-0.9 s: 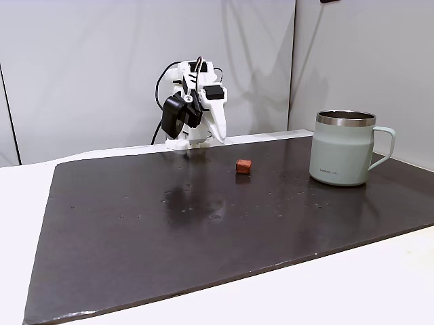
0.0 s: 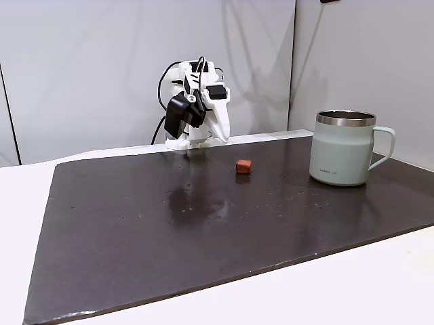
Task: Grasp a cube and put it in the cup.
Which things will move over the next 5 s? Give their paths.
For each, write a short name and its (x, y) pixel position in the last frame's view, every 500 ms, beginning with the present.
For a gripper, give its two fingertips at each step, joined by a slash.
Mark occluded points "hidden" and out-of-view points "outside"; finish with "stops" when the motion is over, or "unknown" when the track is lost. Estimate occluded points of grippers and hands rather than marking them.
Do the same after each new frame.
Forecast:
gripper: (224, 143)/(224, 143) (230, 114)/(230, 114) (241, 90)/(241, 90) (243, 99)/(243, 99) (235, 109)/(235, 109) (235, 122)/(235, 122) (237, 133)/(238, 133) (236, 136)/(256, 139) (235, 149)/(255, 153) (234, 164)/(253, 168) (232, 174)/(251, 179)

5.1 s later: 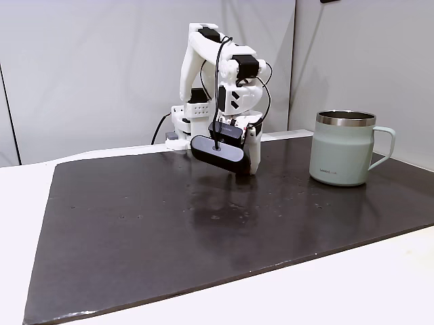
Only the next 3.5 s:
small red cube: hidden hidden hidden (244, 116) (253, 89) (274, 83) (301, 91) (329, 98)
gripper: (232, 174)/(251, 179) (236, 175)/(245, 177) (236, 162)/(244, 163) (239, 116)/(247, 116) (243, 88)/(251, 86) (284, 92)/(293, 89) (321, 104)/(330, 100) (332, 106)/(341, 102)

